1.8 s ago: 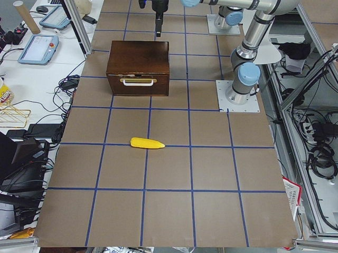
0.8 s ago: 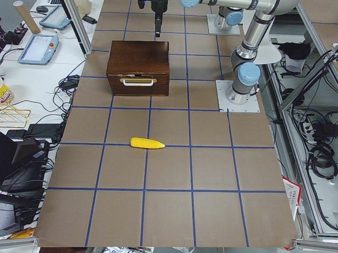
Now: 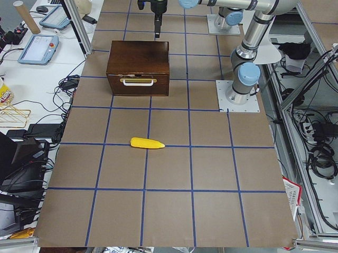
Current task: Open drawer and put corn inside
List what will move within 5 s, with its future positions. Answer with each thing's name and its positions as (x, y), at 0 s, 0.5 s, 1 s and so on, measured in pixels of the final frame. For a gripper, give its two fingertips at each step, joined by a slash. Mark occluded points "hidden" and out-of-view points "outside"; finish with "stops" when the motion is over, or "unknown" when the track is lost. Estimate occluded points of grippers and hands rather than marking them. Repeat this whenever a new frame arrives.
robot's left gripper: (157, 38)/(158, 28) (159, 38)/(160, 27) (158, 40)/(159, 29) (155, 45)/(156, 34) (147, 69)/(150, 56) (141, 93)/(143, 80) (139, 97)/(141, 83) stops

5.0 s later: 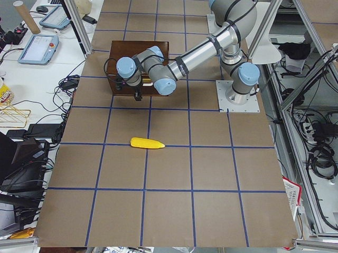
wooden drawer with white handle: (138, 77) (138, 77) (138, 78) (138, 79) (138, 82) (138, 86) (138, 89) (139, 90) stops
robot's left gripper: (141, 98)/(141, 83) (141, 98)/(141, 83) (139, 100)/(140, 85) (138, 102)/(138, 87) (138, 107)/(137, 92) (139, 113)/(138, 98) (140, 117)/(139, 102) (141, 118)/(139, 103) (142, 120)/(140, 105) (140, 120)/(138, 105) (141, 126)/(142, 111)

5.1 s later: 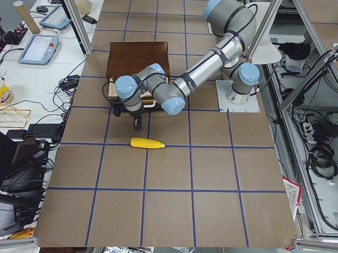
yellow corn cob: (147, 143) (147, 143) (147, 143) (147, 143) (147, 144) (147, 145) (144, 141) (142, 128) (139, 104) (136, 82) (137, 83)
robot's left gripper: (141, 129)/(142, 114) (140, 143)/(143, 128) (141, 147)/(145, 133) (139, 151)/(143, 137) (140, 149)/(143, 141) (140, 147)/(142, 143) (139, 145)/(140, 141) (135, 134)/(136, 130) (130, 106)/(131, 102) (129, 84)/(131, 80) (131, 84)/(133, 81)

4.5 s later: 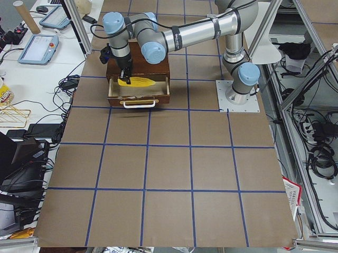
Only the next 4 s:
yellow corn cob: (136, 82) (137, 83) (138, 84) (139, 86) (138, 90) (137, 93) stops
robot's left gripper: (129, 84)/(131, 81) (131, 84)/(132, 80) (132, 86)/(133, 83) (134, 87)/(135, 83) (132, 88)/(135, 75) (134, 75)/(136, 62) (139, 48)/(142, 37) (153, 34)/(155, 24) (156, 37)/(157, 27)

